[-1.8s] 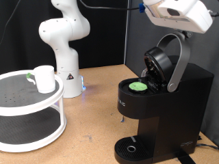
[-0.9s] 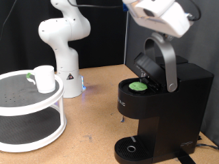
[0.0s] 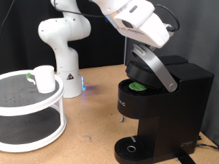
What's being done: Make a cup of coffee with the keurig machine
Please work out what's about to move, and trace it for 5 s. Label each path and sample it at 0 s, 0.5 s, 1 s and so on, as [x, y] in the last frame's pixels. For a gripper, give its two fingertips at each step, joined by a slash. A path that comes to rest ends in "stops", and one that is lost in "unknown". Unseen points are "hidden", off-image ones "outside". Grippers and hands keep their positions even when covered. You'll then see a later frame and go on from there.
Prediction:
black coffee machine lid with silver handle: [151, 70] [150, 71] [149, 72] [149, 74] [148, 77] [147, 79] [147, 81] stops
robot gripper: [153, 50]/[151, 48] [147, 50]/[145, 48] [143, 53]/[141, 52] [138, 57]/[136, 56] [133, 63]/[131, 62] [130, 68]/[128, 66] [126, 75]/[124, 73] [126, 76]/[124, 75] [126, 75]/[124, 73] [129, 63]/[127, 61] [131, 50]/[129, 49]

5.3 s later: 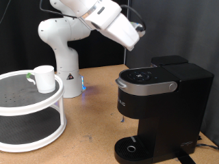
robot gripper: [131, 50]/[130, 49] [125, 55]/[125, 53] [125, 58]/[127, 55] [117, 50]/[118, 47] [108, 44]/[109, 41] [99, 40]/[101, 37] [92, 36]/[93, 34] [84, 33]/[85, 30] [75, 30]/[76, 27] [66, 26]/[66, 24] [56, 23]/[57, 21]

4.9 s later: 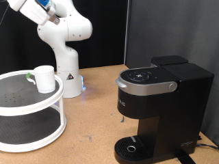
robot gripper: [58, 24]/[59, 21] [48, 22]/[48, 19] [37, 20]/[38, 18] [29, 19]/[31, 16] [26, 18]/[27, 15] [24, 18]/[25, 14] [24, 26]/[26, 23] [24, 39]/[25, 36] [23, 51]/[25, 48] [23, 61]/[27, 54] [26, 69]/[31, 58]

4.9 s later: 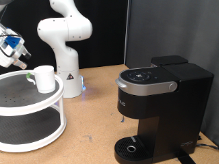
white mug with green tape on handle: [43, 79] [43, 79] [43, 79] [43, 79] [43, 79] [44, 75] [44, 71] [43, 65] [52, 69] [62, 73] [74, 79]
robot gripper: [26, 68]/[30, 57] [30, 74]/[34, 62] [32, 78]/[35, 66] [31, 80]/[36, 68] [31, 78]/[35, 70] [31, 74]/[34, 68] [31, 69]/[33, 65] [31, 63]/[33, 59] [39, 66]/[41, 63] [49, 71]/[51, 67] [61, 76]/[63, 72]

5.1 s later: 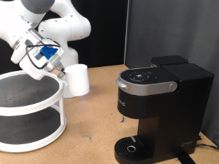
white mug with green tape on handle: [76, 80] [82, 81] [85, 91] [90, 105] [92, 116] [98, 123] [107, 124] [115, 124] [121, 130] [126, 135] [128, 136]
robot gripper: [63, 77]/[65, 73] [69, 78]/[71, 74] [72, 87]/[75, 83] [78, 102]/[80, 98] [80, 112]/[83, 109] [87, 120]/[89, 115] [96, 121]/[98, 117] [103, 122]/[105, 118] [110, 127]/[112, 124] [115, 132]/[117, 129] [115, 136]/[117, 128]

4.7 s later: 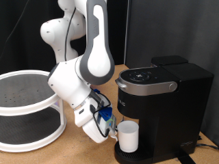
robot gripper: [116, 134]/[118, 130] [114, 138]/[116, 126] [110, 138]/[113, 121] [99, 127]/[103, 111] [93, 118]/[97, 102] [96, 109]/[99, 94] [100, 90]/[102, 78] [101, 68]/[104, 59] [104, 50]/[106, 42] [111, 46]/[112, 39] [123, 46]/[123, 43]

